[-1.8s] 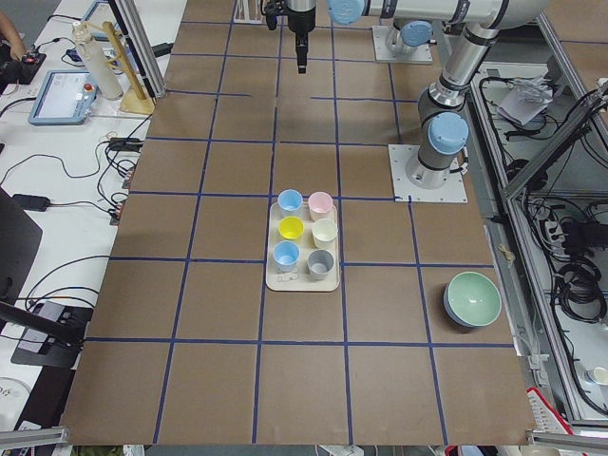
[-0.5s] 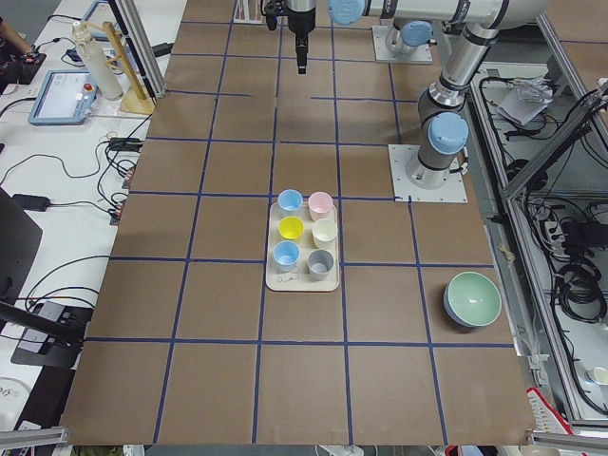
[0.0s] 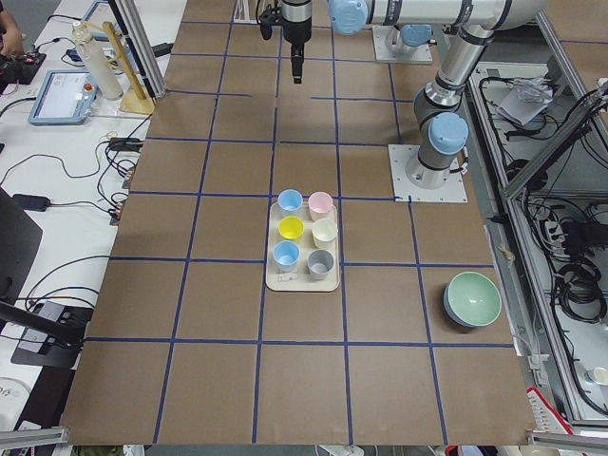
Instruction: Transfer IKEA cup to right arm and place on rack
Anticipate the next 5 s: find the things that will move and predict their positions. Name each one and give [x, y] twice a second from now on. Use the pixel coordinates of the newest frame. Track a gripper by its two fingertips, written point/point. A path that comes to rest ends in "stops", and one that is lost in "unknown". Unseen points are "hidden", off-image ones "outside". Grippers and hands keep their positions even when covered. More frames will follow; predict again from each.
robot's left gripper: [298, 83]/[299, 64] [301, 113]/[302, 92] [297, 158]/[301, 134] [278, 201]/[292, 178] [270, 227]/[290, 207] [275, 245]/[296, 227] [273, 243]/[295, 226] [272, 242]/[293, 227] [275, 243]/[289, 233] [281, 238]/[282, 238] [282, 222]/[283, 221]

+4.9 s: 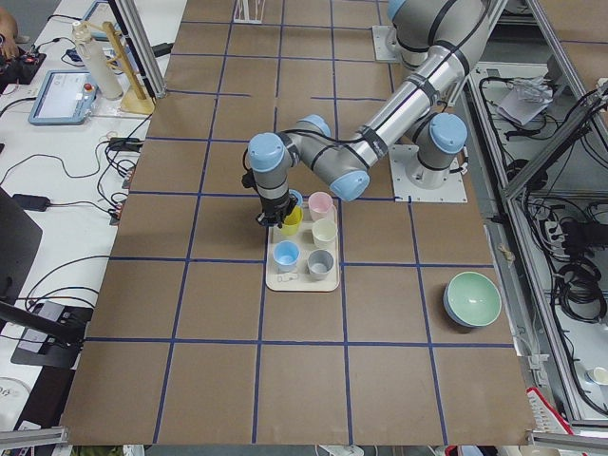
robot's left gripper: [281, 226]/[282, 225] [289, 184]/[289, 184] [297, 121]/[298, 120] [305, 63]/[305, 62] [304, 11]/[304, 10] outside outside outside outside outside outside

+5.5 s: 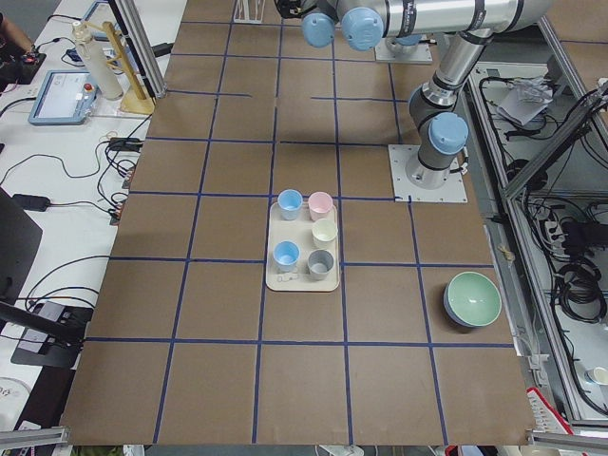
robot's left gripper: outside [311, 22]/outside [297, 55]/[298, 28] [282, 70]/[283, 48] [285, 77]/[285, 57] stops

